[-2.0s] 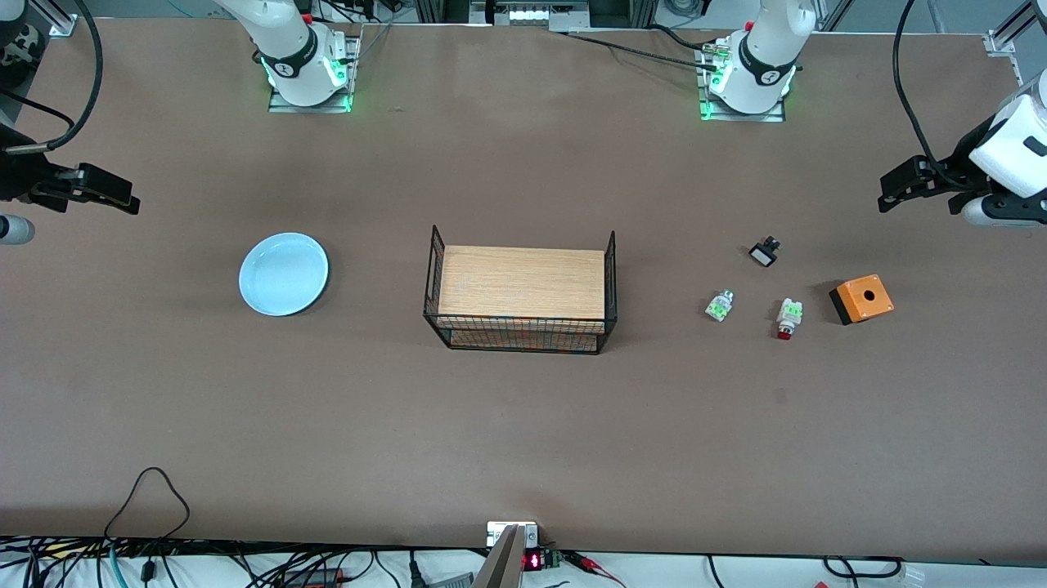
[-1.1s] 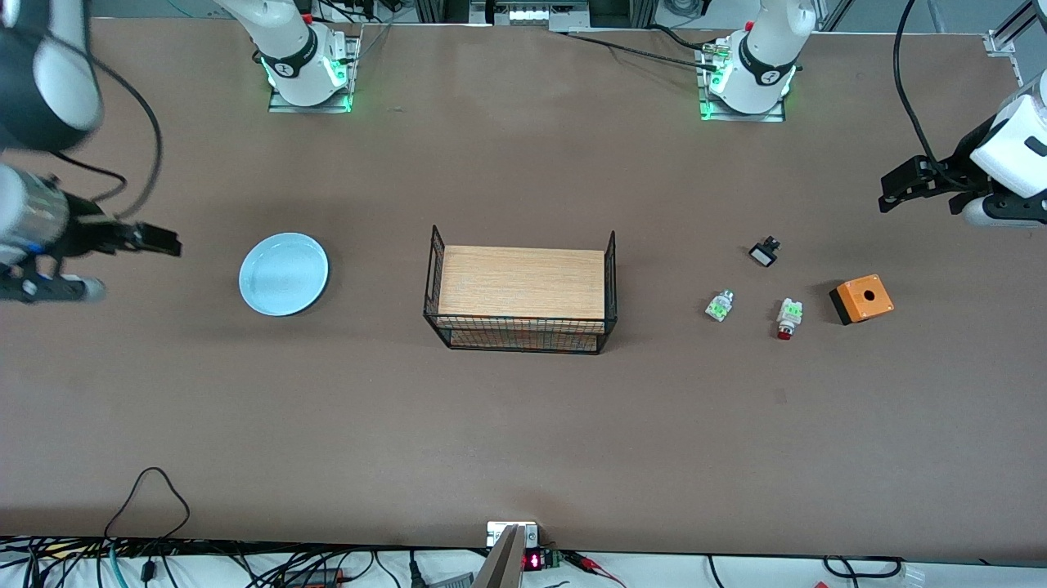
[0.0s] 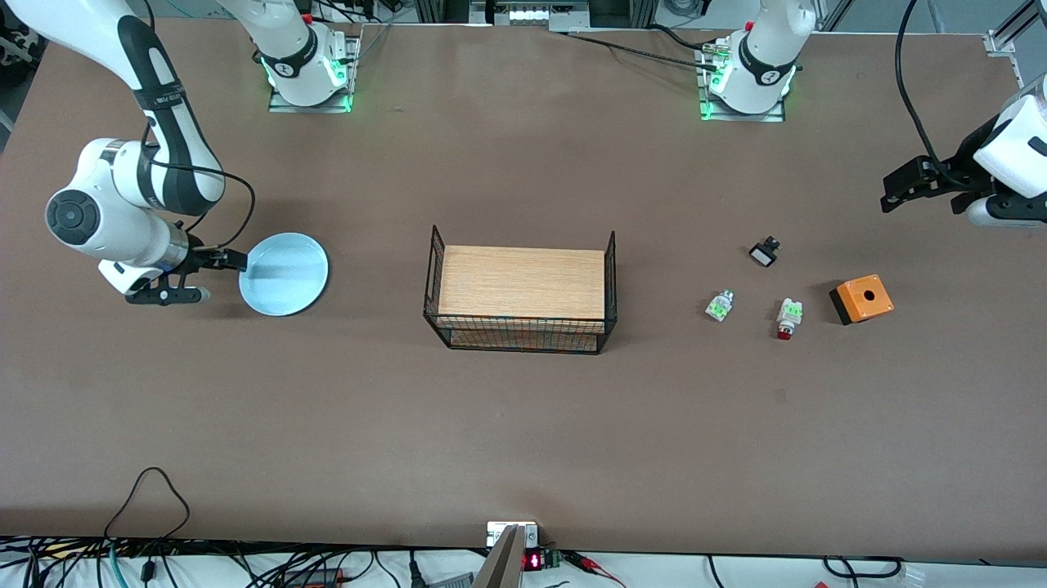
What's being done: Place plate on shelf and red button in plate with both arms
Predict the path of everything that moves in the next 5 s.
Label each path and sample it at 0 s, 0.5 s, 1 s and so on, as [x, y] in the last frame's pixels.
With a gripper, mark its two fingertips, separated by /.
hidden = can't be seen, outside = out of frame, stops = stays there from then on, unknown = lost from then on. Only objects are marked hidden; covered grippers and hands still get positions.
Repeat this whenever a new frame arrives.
light blue plate: [283, 273] [283, 273] [283, 273] [283, 273] [273, 265] [272, 242] [327, 231] [395, 239] [463, 248] [509, 258] [516, 268]
robot's right gripper: [198, 264]/[242, 264] [211, 264]/[252, 264] [221, 271]/[255, 271] [243, 271]/[246, 271] [227, 260]/[229, 260] [209, 232]/[211, 232] [286, 195]/[288, 195] [416, 177]/[417, 177] [459, 204]/[460, 205] [471, 223]/[472, 224] [477, 237]/[478, 238]

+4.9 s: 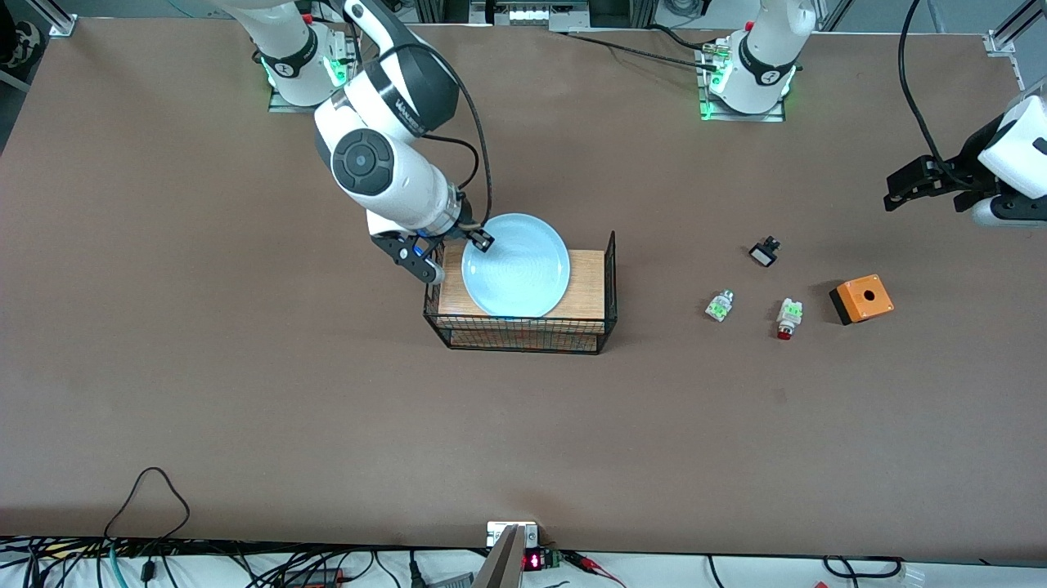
robot's left gripper: [888, 205]/[953, 206] [892, 204]/[957, 205] [889, 203]/[954, 203] [864, 218]/[924, 218] [823, 276]/[875, 280] [787, 306]/[834, 318] [768, 306]/[804, 316] [777, 313]/[796, 318] [780, 299]/[801, 307] [661, 254]/[681, 265] [532, 241]/[554, 249]
robot's right gripper: [476, 233]/[477, 234] [470, 238]/[478, 244] [437, 213]/[475, 240] [357, 203]/[408, 224] [214, 236]/[274, 244] [92, 239]/[156, 243] [86, 216]/[150, 220] [74, 206]/[136, 209] [83, 207]/[146, 209] [84, 208]/[147, 209] [97, 211]/[159, 211]

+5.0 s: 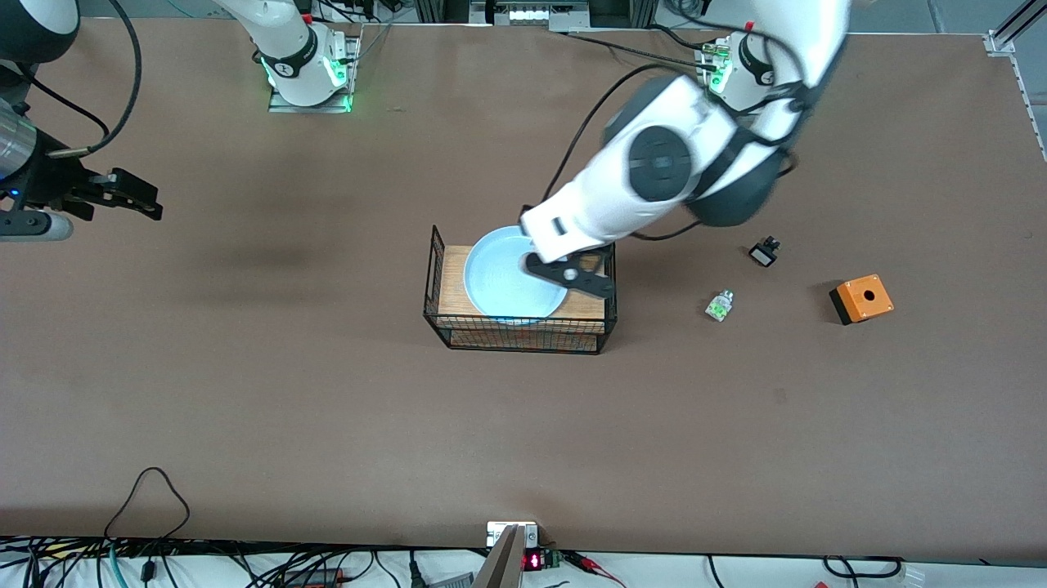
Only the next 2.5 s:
robot's left gripper: [536, 238]/[558, 246] [518, 259]/[538, 266] [522, 255]/[567, 268] [667, 242]/[727, 244] [822, 250]/[890, 251] [864, 222]/[926, 222]

